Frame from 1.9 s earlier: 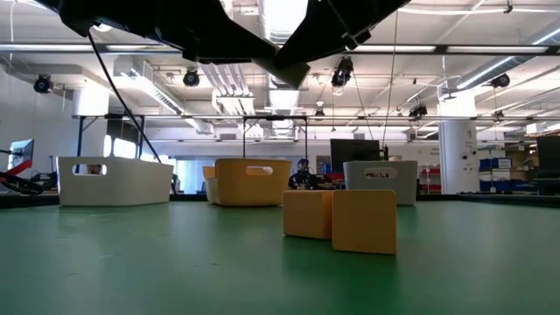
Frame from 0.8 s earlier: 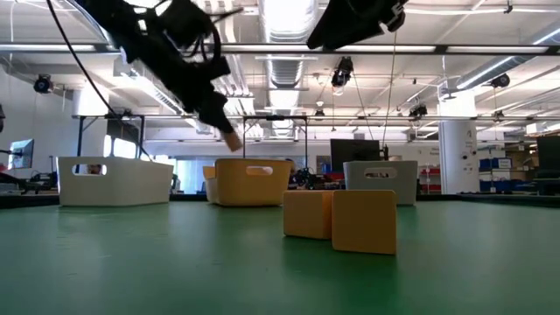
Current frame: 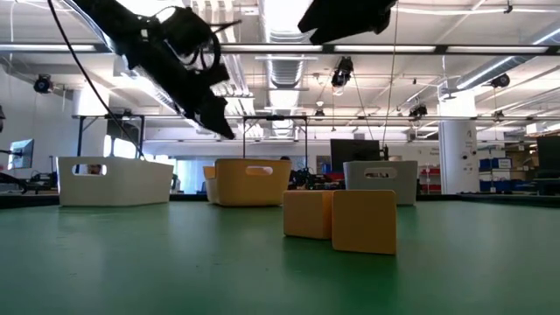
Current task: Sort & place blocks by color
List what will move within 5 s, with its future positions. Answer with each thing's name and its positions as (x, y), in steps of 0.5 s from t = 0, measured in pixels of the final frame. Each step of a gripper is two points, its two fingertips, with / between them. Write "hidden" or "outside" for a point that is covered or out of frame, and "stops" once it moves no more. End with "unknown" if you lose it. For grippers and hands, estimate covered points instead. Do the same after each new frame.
orange block: (312, 214) (312, 214) (312, 214) (312, 214) (308, 193) (298, 139) (286, 87) (274, 34) (267, 3) hidden (246, 25)
robot's left gripper: (222, 130)/(229, 135) (231, 69)/(234, 64) (222, 42)/(219, 31) (213, 25)/(208, 11) (208, 11)/outside (208, 12)/outside (214, 8)/outside outside outside outside (262, 14)/(263, 13)
robot's right gripper: (302, 32)/(312, 44) (298, 57)/(306, 81) (320, 98)/(347, 121) (286, 195)/(326, 193) (303, 222)/(317, 218) (274, 104)/(284, 107) (259, 45)/(267, 54) outside/(261, 4) outside/(261, 4) outside outside/(256, 39)

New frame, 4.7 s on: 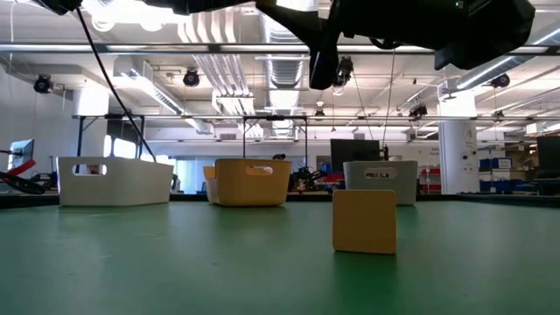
orange block: (267, 0) (232, 42) (211, 67) hidden hidden hidden hidden hidden hidden hidden hidden
orange block: (364, 221) (364, 221) (364, 221) (364, 221) (364, 221) (364, 221) (364, 221) (362, 221) (343, 210) (285, 138) (233, 33)
robot's left gripper: outside (252, 38)/(251, 39) (191, 95)/(192, 100) (121, 151)/(130, 156) (117, 155)/(128, 162) (140, 140)/(152, 144) (175, 104)/(184, 98) (180, 100)/(188, 94) (184, 96)/(193, 90) (205, 65)/(210, 53) outside
robot's right gripper: outside/(258, 4) (255, 25)/(259, 67) (271, 85)/(284, 111) (272, 87)/(285, 113) (270, 84)/(283, 111) (263, 46)/(270, 84) (396, 107)/(342, 118) (393, 197)/(330, 185) (376, 235)/(335, 222) (297, 167)/(288, 163) (233, 35)/(237, 46)

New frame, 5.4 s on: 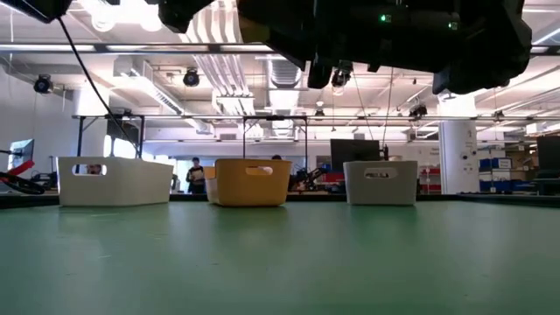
orange block: (253, 14) (249, 28) (244, 42) (240, 56) hidden hidden hidden hidden hidden hidden hidden
robot's left gripper: outside outside outside (249, 44)/(254, 38) (157, 112)/(165, 117) (143, 150)/(159, 157) (169, 120)/(184, 121) (162, 77)/(153, 74) (132, 71)/(131, 71) stops
robot's right gripper: (244, 16)/(248, 28) (243, 14)/(247, 27) (241, 16)/(245, 28) (248, 40)/(266, 65) (297, 72)/(320, 90) (297, 80)/(320, 95) (309, 104)/(332, 107) (346, 112)/(353, 109) (393, 96)/(395, 97) (410, 80)/(410, 81) (432, 38)/(431, 39)

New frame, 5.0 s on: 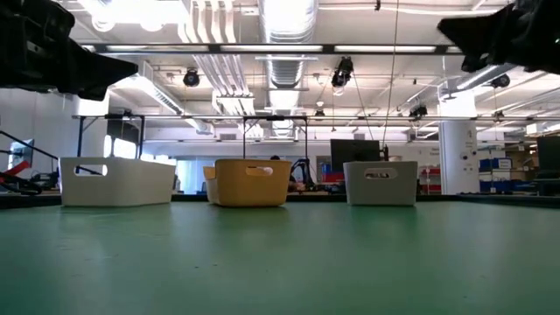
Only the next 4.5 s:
robot's right gripper: (432, 38)/(431, 39) (450, 27)/(448, 28) (449, 43)/(448, 44) (447, 50)/(445, 51) stops

